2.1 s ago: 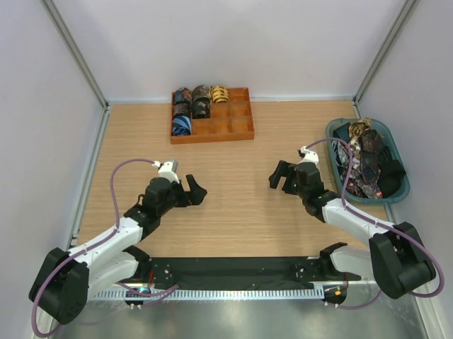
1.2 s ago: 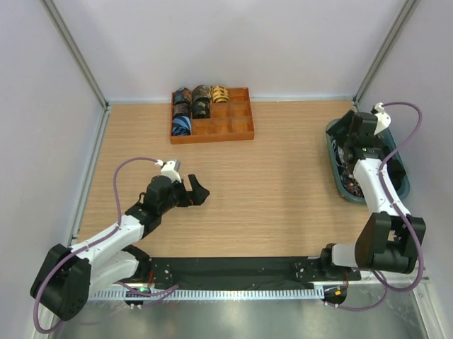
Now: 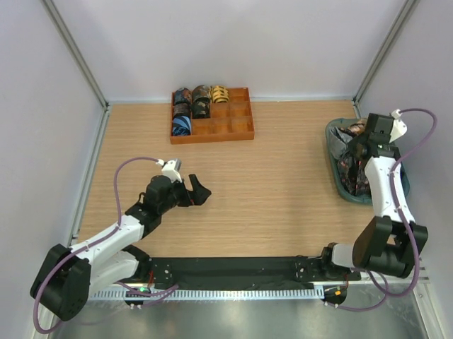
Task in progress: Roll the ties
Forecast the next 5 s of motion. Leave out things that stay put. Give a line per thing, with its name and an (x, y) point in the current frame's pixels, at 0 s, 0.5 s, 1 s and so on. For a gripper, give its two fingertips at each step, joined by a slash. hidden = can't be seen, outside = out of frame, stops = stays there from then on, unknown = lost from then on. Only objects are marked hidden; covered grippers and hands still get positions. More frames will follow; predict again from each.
gray leaf-patterned tie: (341, 143) (337, 140) (334, 147) (331, 148) (326, 147) (297, 150) (268, 154) (263, 153) (261, 151) (262, 159) (265, 176)
robot's left gripper: (191, 191)/(210, 191) (191, 191)/(210, 191) (191, 193)/(210, 192) (192, 193)/(211, 192) (192, 194)/(211, 194) (196, 194)/(215, 195) (197, 190)/(215, 192) (216, 193)/(230, 202) (232, 191)/(248, 206) (256, 201)/(258, 203) (239, 214)/(239, 214)
robot's right gripper: (353, 146)/(354, 148) (362, 134)/(364, 135) (354, 131)/(370, 147) (332, 127)/(348, 144) (334, 130)/(334, 130) (320, 97)/(320, 98) (269, 114)/(270, 114) (260, 119)/(260, 119) (258, 117)/(258, 117) (260, 114)/(260, 114) (270, 130)/(270, 130)

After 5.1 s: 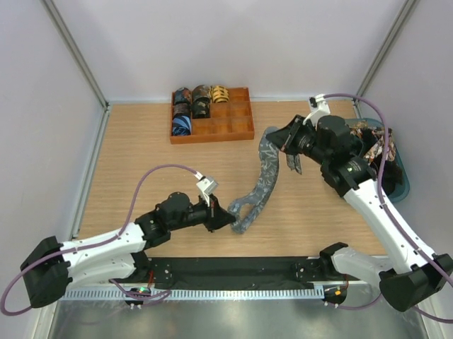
gray leaf-patterned tie: (265, 179) (264, 160) (257, 173) (256, 174) (256, 174) (258, 176) (266, 178) (275, 177) (276, 181) (275, 187) (272, 186)
robot's left gripper: (235, 217)/(236, 218) (242, 213)/(243, 213) (226, 217)/(232, 219) (213, 222)/(230, 227) (210, 222)/(228, 231) (208, 219)/(227, 228) (212, 220)/(232, 233) (216, 220)/(235, 235) (225, 224)/(227, 225) (231, 230)/(232, 231) (222, 232)/(230, 231)
robot's right gripper: (269, 135)/(269, 135) (272, 98)/(287, 101) (272, 148)/(290, 153) (271, 152)/(289, 158) (268, 144)/(282, 151) (269, 145)/(270, 147) (291, 144)/(291, 144) (296, 139)/(296, 139) (297, 140)/(297, 140) (305, 136)/(305, 136) (288, 143)/(295, 141)

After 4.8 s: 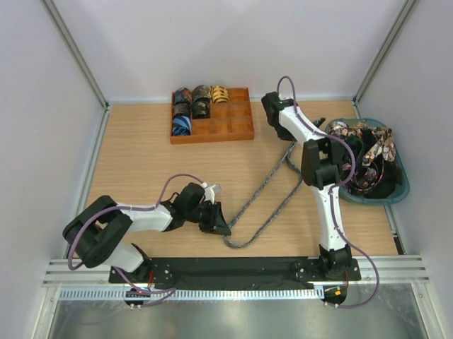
gray leaf-patterned tie: (274, 189) (269, 181) (268, 181) (269, 180) (269, 179) (269, 176) (269, 171) (269, 168) (266, 168) stops
robot's left gripper: (228, 233)/(231, 232) (218, 228)/(228, 229) (204, 214)/(219, 217) (233, 223)/(246, 235) (243, 239)/(248, 244) (239, 240)/(239, 240) (231, 234)/(231, 234) (226, 229)/(226, 229) (217, 229)/(217, 229) (210, 227)/(210, 227) (206, 228)/(206, 228)
robot's right gripper: (295, 140)/(296, 140) (286, 137)/(297, 135) (288, 131)/(305, 132) (286, 147)/(302, 149) (288, 144)/(304, 148) (292, 136)/(305, 140) (293, 130)/(305, 135) (296, 128)/(302, 131) (297, 129)/(308, 135) (302, 131)/(305, 133) (302, 122)/(306, 125)

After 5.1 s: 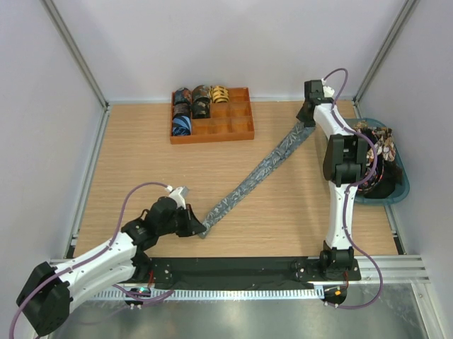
gray leaf-patterned tie: (264, 169) (264, 169) (264, 169) (264, 169) (264, 169) (268, 163) (271, 158) stops
robot's left gripper: (205, 227)/(205, 227) (199, 230)/(207, 229) (189, 217)/(202, 216) (191, 207)/(210, 207) (195, 203)/(213, 206) (196, 203)/(214, 206) (196, 202)/(213, 205) (192, 199)/(210, 202) (186, 194)/(204, 197) (182, 194)/(200, 195) (181, 194)/(199, 195)
robot's right gripper: (302, 120)/(306, 123) (299, 123)/(306, 127) (293, 135)/(305, 141) (272, 147)/(291, 156) (274, 142)/(292, 151) (284, 142)/(295, 148) (283, 129)/(300, 137) (263, 141)/(284, 146) (226, 173)/(247, 181) (216, 186)/(236, 196) (219, 193)/(234, 204)

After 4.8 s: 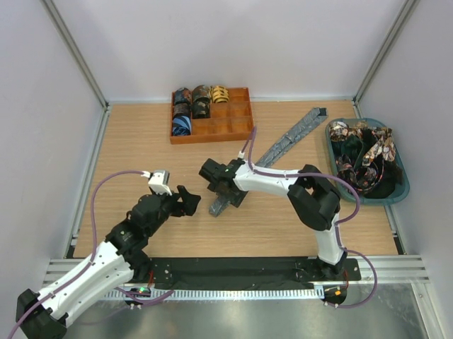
robot's left gripper: (181, 194)/(199, 195) (180, 194)/(198, 195) (179, 194)/(198, 195) (177, 194)/(196, 194) (176, 194)/(195, 194) (176, 194)/(195, 195) (176, 194)/(195, 195) (177, 196)/(197, 197) (191, 198)/(208, 204) (207, 205)/(220, 214) (216, 201)/(227, 215)
robot's right gripper: (217, 191)/(233, 202) (224, 197)/(232, 203) (221, 198)/(236, 208) (219, 191)/(241, 194) (210, 214)/(227, 199) (205, 225)/(218, 208) (209, 221)/(215, 213) (211, 218)/(212, 217) (217, 213)/(218, 213) (220, 209)/(221, 209) (222, 208)/(223, 208)

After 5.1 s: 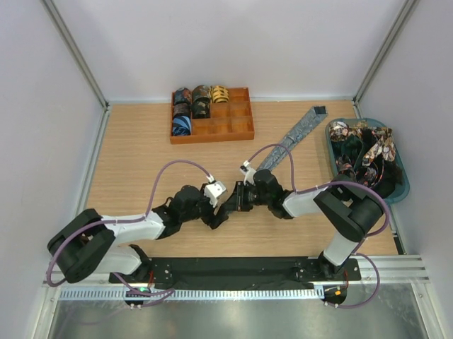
robot's left gripper: (218, 202)/(228, 216) (223, 206)/(228, 212) (224, 207)/(227, 210) (222, 203)/(230, 214) (225, 199)/(232, 208) (226, 201)/(230, 206) (227, 200)/(231, 204) (228, 201)/(231, 204) (229, 202)/(231, 204) (227, 201)/(231, 206) (222, 198)/(233, 209)
robot's right gripper: (222, 207)/(223, 207) (223, 205)/(224, 205) (223, 204)/(226, 204) (225, 203)/(226, 203) (224, 202)/(224, 202) (225, 203)/(226, 203) (225, 198)/(231, 199) (227, 197)/(235, 199) (231, 195)/(234, 196) (230, 200)/(231, 200) (229, 198)/(230, 199)

